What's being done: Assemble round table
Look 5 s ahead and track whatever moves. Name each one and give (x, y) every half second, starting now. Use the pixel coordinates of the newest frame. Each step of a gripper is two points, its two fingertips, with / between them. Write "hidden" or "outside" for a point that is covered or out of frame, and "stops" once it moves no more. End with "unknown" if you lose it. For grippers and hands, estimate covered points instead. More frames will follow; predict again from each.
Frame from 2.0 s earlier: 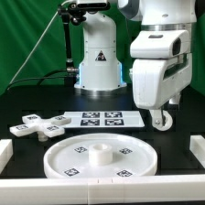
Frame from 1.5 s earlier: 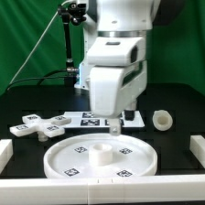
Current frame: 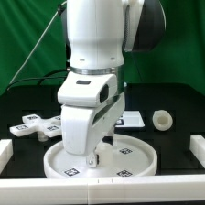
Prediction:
white round tabletop: (101, 158) (103, 156) (126, 157) (145, 157) stops
gripper: (94, 164)/(106, 148) (96, 161)/(104, 150) (120, 161)/(126, 150) (139, 162)/(145, 151) (137, 160)/(146, 145) (133, 119)/(148, 110) (140, 104)/(157, 97) (137, 104)/(162, 99) (145, 110)/(175, 108) (146, 112)/(176, 111) (144, 112)/(174, 112)

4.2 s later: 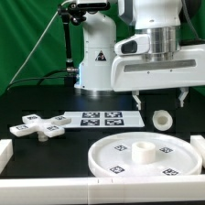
white cylindrical table leg: (162, 120) (162, 120) (162, 120) (162, 120) (162, 120) (162, 120) (162, 116) (161, 98) (163, 83) (161, 77) (157, 82)
gripper: (146, 110)/(177, 107) (145, 113)/(176, 111) (148, 111)/(178, 111) (148, 114)/(178, 113) (149, 119)/(179, 118) (149, 123)/(177, 123) (154, 123)/(172, 123) (151, 98)/(170, 96) (154, 89)/(174, 85) (150, 74)/(171, 69) (147, 79)/(168, 75)

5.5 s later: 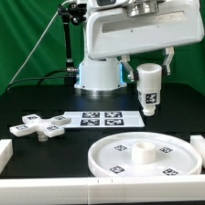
white round tabletop: (145, 158) (145, 158) (145, 158) (144, 158) (142, 158) (141, 158) stops
white cylindrical table leg: (149, 89) (145, 99) (141, 109) (140, 116) (140, 121) (140, 126) stops
gripper: (138, 80)/(161, 76) (130, 95)/(153, 92) (126, 100)/(150, 97) (134, 112)/(157, 109) (133, 117)/(156, 114) (129, 118)/(152, 116) (122, 110)/(159, 106) (123, 104)/(160, 99) (121, 115)/(157, 106) (123, 118)/(158, 109) (124, 119)/(157, 111)

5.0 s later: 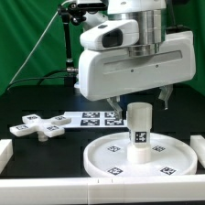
white round tabletop: (140, 158) (141, 158) (143, 158) (145, 158) stops
white cylindrical table leg: (140, 127) (139, 127) (141, 128) (144, 128) stops
gripper: (124, 119)/(157, 111) (127, 119)/(150, 113) (129, 118)/(152, 115) (133, 117)/(156, 118) (134, 116)/(155, 119) (141, 115)/(152, 121) (144, 115)/(152, 121) (138, 115)/(164, 120) (127, 117)/(165, 117) (127, 119)/(165, 115) (134, 120)/(164, 112)

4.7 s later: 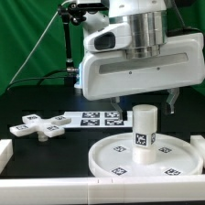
gripper: (127, 120)/(164, 114) (136, 121)/(162, 112) (145, 121)/(158, 111) (153, 124)/(151, 112) (154, 125)/(147, 113) (152, 122)/(148, 114) (142, 122)/(151, 114) (139, 122)/(156, 116) (135, 120)/(159, 117) (133, 120)/(158, 119) (135, 118)/(156, 120)

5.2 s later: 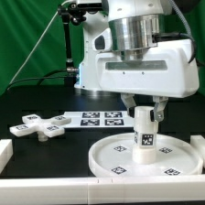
gripper: (137, 117)/(154, 120) (130, 118)/(158, 122) (129, 119)/(167, 117) (132, 121)/(168, 115) (135, 124)/(162, 114) (142, 127)/(152, 116) (154, 129)/(146, 118) (158, 129)/(141, 119) (151, 128)/(139, 121) (149, 128)/(140, 121) (145, 128)/(144, 121)

